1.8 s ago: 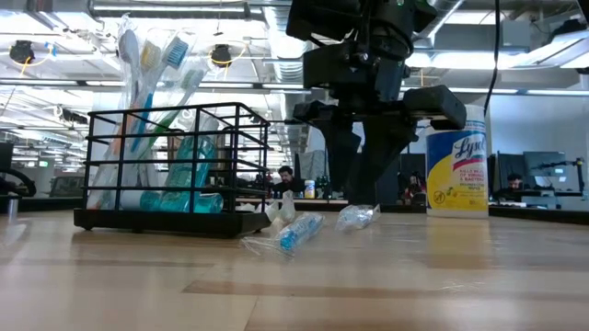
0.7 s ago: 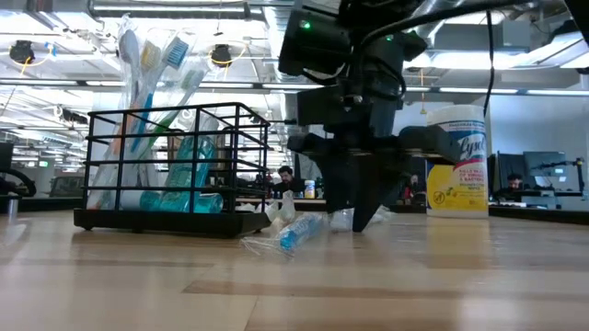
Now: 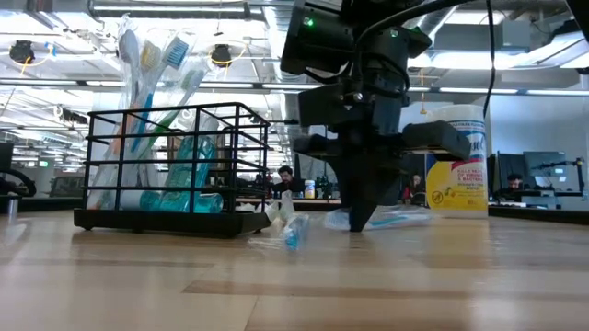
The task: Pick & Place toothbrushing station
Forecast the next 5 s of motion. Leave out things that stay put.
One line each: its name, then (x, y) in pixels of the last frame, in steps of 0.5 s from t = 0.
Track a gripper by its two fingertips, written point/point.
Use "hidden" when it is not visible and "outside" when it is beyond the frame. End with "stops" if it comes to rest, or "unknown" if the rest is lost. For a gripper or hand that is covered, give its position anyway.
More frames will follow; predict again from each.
wrapped blue toothbrush: (377, 218) (347, 162) (317, 106) (287, 51) (258, 11) (242, 3) (240, 4) (239, 5) (227, 7) (215, 8) (215, 17)
robot's right gripper: (355, 242)/(353, 241) (328, 169)/(328, 169) (302, 102)/(302, 102) outside outside outside outside outside outside outside outside

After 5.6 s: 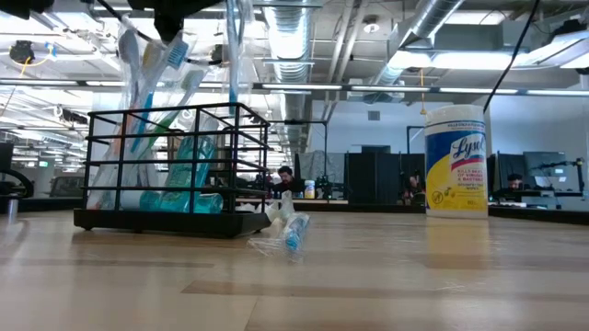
wrapped blue toothbrush: (235, 41) (233, 64) (228, 70) (229, 83) (230, 95) (231, 105) (236, 104) stops
robot's left gripper: outside (255, 6)/(256, 3) (256, 9)/(257, 2) (256, 8)/(257, 0) (257, 3)/outside (260, 11)/outside outside outside outside outside outside
robot's right gripper: outside outside outside outside outside outside (314, 55)/(314, 58) (348, 113)/(346, 115) (350, 183)/(346, 182) (328, 195)/(328, 195) (305, 190)/(297, 185)

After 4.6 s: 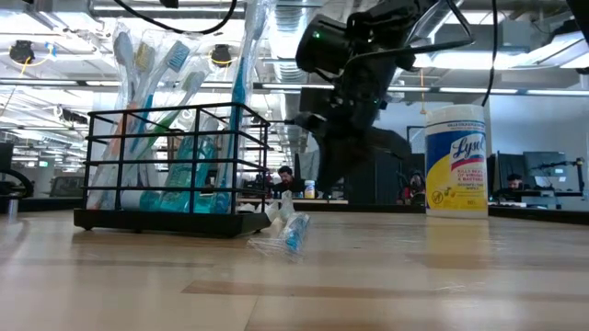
wrapped green toothbrush: (280, 214) (280, 214) (280, 214) (280, 214) (281, 215) (293, 211) (302, 203) (302, 176) (303, 137) (298, 79) (294, 45)
robot's right gripper: (321, 192)/(320, 191) (300, 187)/(291, 180) (294, 205)/(276, 192) (294, 205)/(277, 193) (283, 227)/(269, 216) (276, 223)/(276, 223) (275, 194)/(275, 194) (272, 167)/(272, 167) (269, 115)/(269, 115) (265, 39)/(265, 39) outside

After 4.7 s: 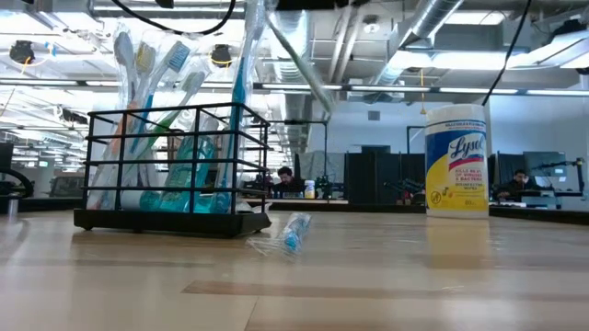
wrapped green toothbrush: (295, 56) (292, 37) (289, 19) hidden hidden hidden (234, 16) (226, 62) (228, 85) (232, 100) (234, 103)
robot's left gripper: outside outside outside outside outside outside outside outside (243, 19)/(242, 18) (245, 27)/(243, 21) (246, 24)/(243, 14)
robot's right gripper: (265, 7)/(265, 7) outside outside outside outside outside outside outside outside outside outside

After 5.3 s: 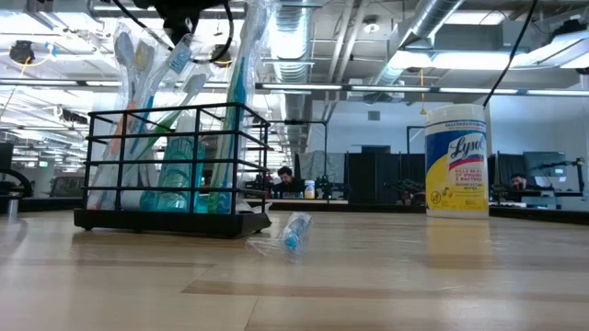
wrapped white and light-blue toothbrush: (293, 234) (293, 234) (293, 234) (293, 234) (293, 234) (294, 234) (298, 235) (349, 228) (358, 184) (330, 117) (300, 65)
robot's right gripper: outside (319, 33)/(315, 39) (322, 130)/(325, 136) (316, 170)/(323, 175) (312, 190)/(322, 196) (297, 214)/(318, 223) (297, 222)/(314, 229) (315, 231)/(316, 231) (324, 180)/(324, 180) (312, 91)/(312, 91) (290, 44)/(290, 44)

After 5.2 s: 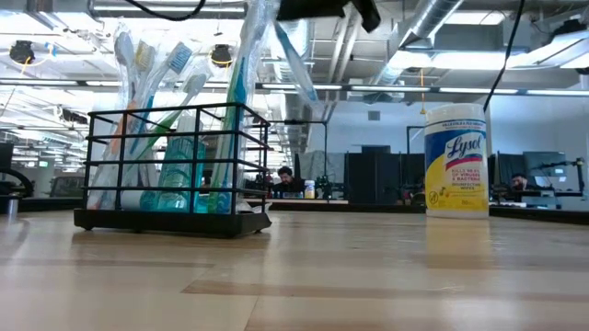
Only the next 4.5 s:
wrapped white and light-blue toothbrush: (288, 49) (275, 49) (263, 50) (252, 59) (246, 79) (239, 99) (236, 106) (232, 113) (230, 118) (230, 118)
robot's right gripper: (278, 18)/(278, 18) outside (273, 5)/(273, 5) (250, 27)/(250, 27) (245, 41)/(245, 41) (237, 48)/(238, 49) (237, 33)/(247, 45) (272, 64)/(281, 69) (282, 119)/(287, 124) (284, 123)/(287, 126)

